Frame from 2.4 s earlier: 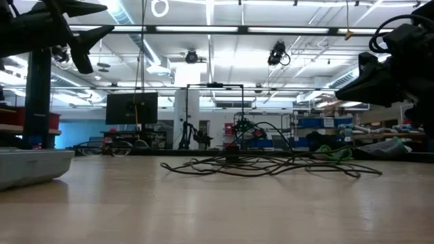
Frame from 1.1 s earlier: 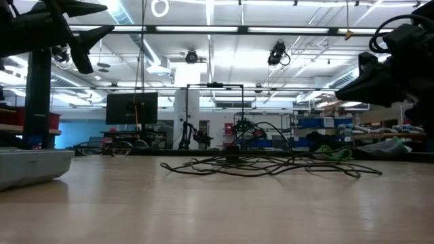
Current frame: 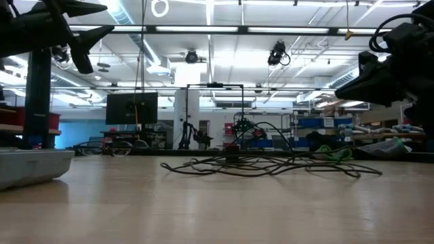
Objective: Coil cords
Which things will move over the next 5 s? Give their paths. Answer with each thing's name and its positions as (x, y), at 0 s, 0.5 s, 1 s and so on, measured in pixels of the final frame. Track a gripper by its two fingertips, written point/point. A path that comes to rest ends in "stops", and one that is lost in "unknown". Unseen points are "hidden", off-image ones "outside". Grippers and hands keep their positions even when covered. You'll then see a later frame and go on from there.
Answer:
robot's left gripper: (114, 26)/(108, 7) (115, 26)/(108, 7) (114, 26)/(108, 7) (114, 26)/(108, 7) (120, 53)/(116, 39) (120, 69)/(117, 59) (120, 67)/(115, 57) (120, 67)/(115, 57) (120, 66)/(115, 56) (120, 64)/(115, 53) (120, 63)/(115, 52)
robot's right gripper: (335, 96)/(334, 95) (337, 85)/(336, 86) (334, 66)/(333, 68) (332, 57)/(332, 57) (319, 36)/(319, 36) (274, 50)/(274, 50) (245, 97)/(245, 97) (249, 137)/(252, 138) (242, 143)/(247, 147) (261, 154)/(266, 159) (249, 134)/(253, 142)

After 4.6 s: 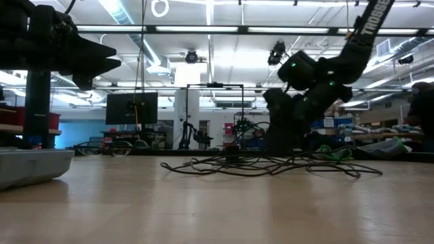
robot's right gripper: (258, 147)/(262, 153) (248, 134)/(252, 142) (248, 136)/(252, 143) (248, 138)/(253, 146) (246, 139)/(251, 147) (235, 137)/(239, 145) (238, 142)/(242, 149) (233, 136)/(235, 141) (213, 101)/(213, 103) (201, 80)/(201, 80) (258, 114)/(259, 114)

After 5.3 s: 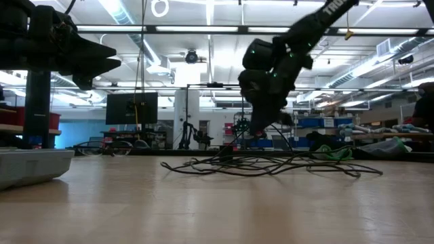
black spool: (226, 155) (226, 155) (224, 155) (218, 154) (212, 153) (207, 147) (203, 133) (189, 111) (180, 89) (178, 84) (177, 82)
robot's left gripper: (120, 62)/(115, 52) (120, 63)/(115, 52) (120, 62)/(115, 52) (120, 62)/(115, 52) (120, 62)/(115, 52) (120, 62)/(115, 52) (120, 53)/(115, 41) (121, 61)/(118, 48) (125, 95)/(127, 82) (133, 103)/(136, 90) (136, 111)/(140, 98)
robot's right gripper: (248, 134)/(249, 135) (238, 136)/(245, 145) (233, 146)/(242, 155) (217, 138)/(224, 147) (222, 143)/(222, 144) (218, 135)/(218, 135) (213, 117)/(213, 117) (201, 98)/(201, 98) (195, 77)/(195, 77) (194, 73)/(194, 73) (193, 71)/(193, 71)

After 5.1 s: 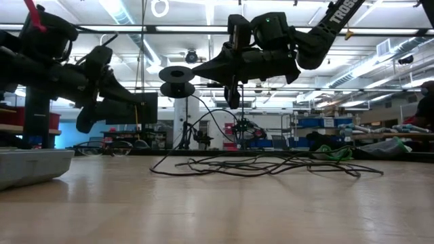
black spool: (177, 82) (177, 82) (176, 80) (176, 78) (176, 78) (175, 73) (174, 69) (173, 71) (171, 82) (169, 93) (162, 98)
robot's left gripper: (135, 114)/(140, 102) (136, 113)/(143, 100) (143, 101)/(146, 83) (152, 100)/(156, 83) (158, 95)/(160, 78) (161, 86)/(163, 68) (163, 79)/(163, 61) (163, 73)/(163, 67) (163, 70)/(163, 70) (161, 82)/(161, 82) (149, 98)/(149, 98)
robot's right gripper: (193, 71)/(193, 71) (193, 71)/(193, 71) (192, 68)/(192, 68) (192, 67)/(192, 67) (192, 67)/(192, 67) (191, 61)/(191, 61) (191, 58)/(191, 58) (190, 56)/(190, 56) (190, 56)/(190, 56) (193, 65)/(194, 71) (202, 99)/(204, 105)

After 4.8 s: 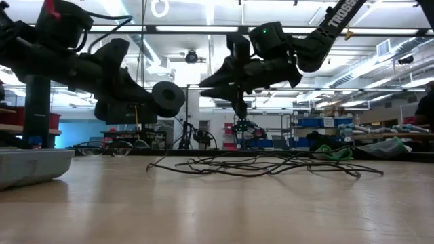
black spool: (167, 100) (156, 92) (159, 73) (161, 64) (163, 68) (164, 70) (165, 72) (166, 73) (166, 72) stops
robot's left gripper: (154, 98)/(154, 98) (140, 90)/(140, 90) (146, 67)/(146, 67) (149, 64)/(149, 64) (150, 69)/(150, 69) (155, 68)/(155, 68) (155, 69)/(155, 69) (155, 72)/(155, 72) (154, 71)/(154, 71) (154, 69)/(154, 69) (154, 68)/(154, 68)
robot's right gripper: (199, 86)/(200, 94) (202, 108)/(205, 114) (197, 105)/(200, 109) (197, 106)/(201, 109) (195, 102)/(197, 103) (203, 107)/(205, 107) (197, 119)/(198, 119) (174, 140)/(179, 142) (161, 124)/(168, 131) (162, 121)/(169, 128) (164, 119)/(164, 120)

